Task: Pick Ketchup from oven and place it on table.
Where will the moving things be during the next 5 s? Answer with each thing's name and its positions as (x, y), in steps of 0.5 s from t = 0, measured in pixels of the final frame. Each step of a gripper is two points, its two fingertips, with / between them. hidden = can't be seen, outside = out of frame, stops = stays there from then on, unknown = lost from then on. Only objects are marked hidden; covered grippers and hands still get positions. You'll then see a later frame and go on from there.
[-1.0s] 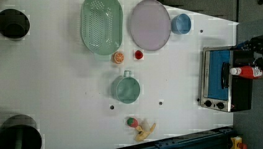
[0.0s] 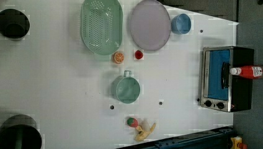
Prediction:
red ketchup bottle: (248, 72) (248, 72) (248, 72) (248, 72) (248, 74) (247, 74) (251, 73) (257, 76) hidden hidden hidden
black robot gripper: outside outside outside (258, 65)/(257, 84) (252, 66)/(252, 84) (251, 67)/(251, 82) (252, 66)/(252, 80) outside outside outside outside

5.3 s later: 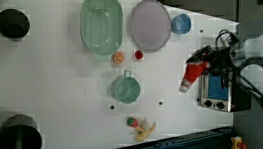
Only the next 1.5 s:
red ketchup bottle: (194, 74) (187, 78) (173, 77) (175, 82)
black robot gripper: (186, 63)/(203, 73) (181, 68)/(194, 79) (173, 70)/(181, 83) (180, 65)/(189, 79)

